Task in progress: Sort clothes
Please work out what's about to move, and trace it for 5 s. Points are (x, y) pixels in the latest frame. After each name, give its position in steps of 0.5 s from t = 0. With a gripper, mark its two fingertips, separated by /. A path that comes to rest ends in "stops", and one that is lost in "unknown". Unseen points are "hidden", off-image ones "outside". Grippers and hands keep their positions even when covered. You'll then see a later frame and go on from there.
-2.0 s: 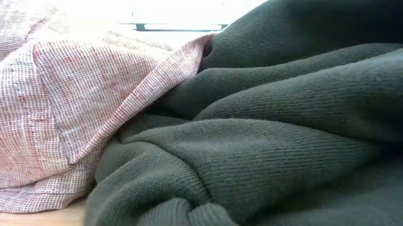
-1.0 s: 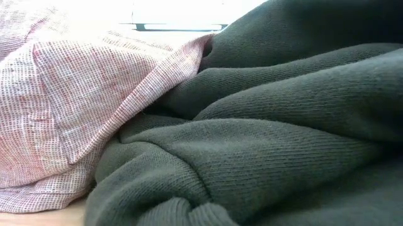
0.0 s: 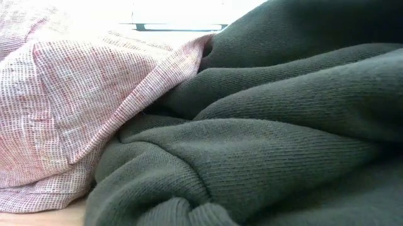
navy blue garment: hidden hidden hidden hidden hidden hidden (4, 6) (59, 11) (150, 19) (180, 23) (184, 28)

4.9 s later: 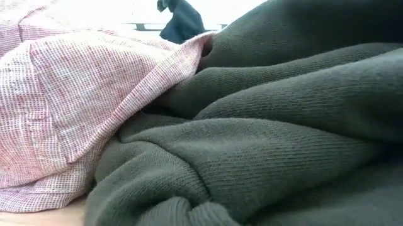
black robot gripper: (171, 13)/(176, 11) (176, 55)/(181, 54) (173, 70)/(179, 69) (169, 78)/(185, 77) outside outside outside outside outside outside outside

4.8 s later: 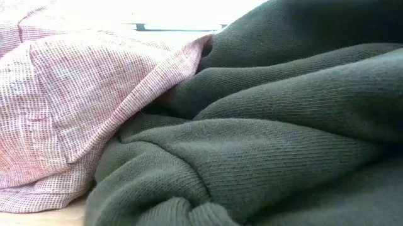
black garment: hidden hidden hidden hidden hidden hidden hidden hidden hidden (113, 14) (139, 17)

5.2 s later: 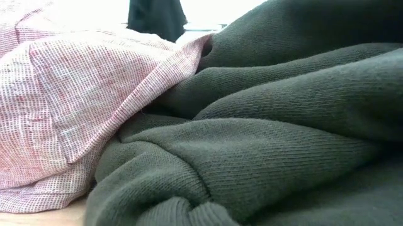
black robot gripper: outside outside outside (193, 55)/(198, 54) (188, 74)/(193, 73) (187, 89)/(197, 87) (187, 99)/(201, 98) (189, 90)/(204, 88) (197, 68)/(212, 65) (200, 54)/(216, 51) (196, 50)/(213, 48)

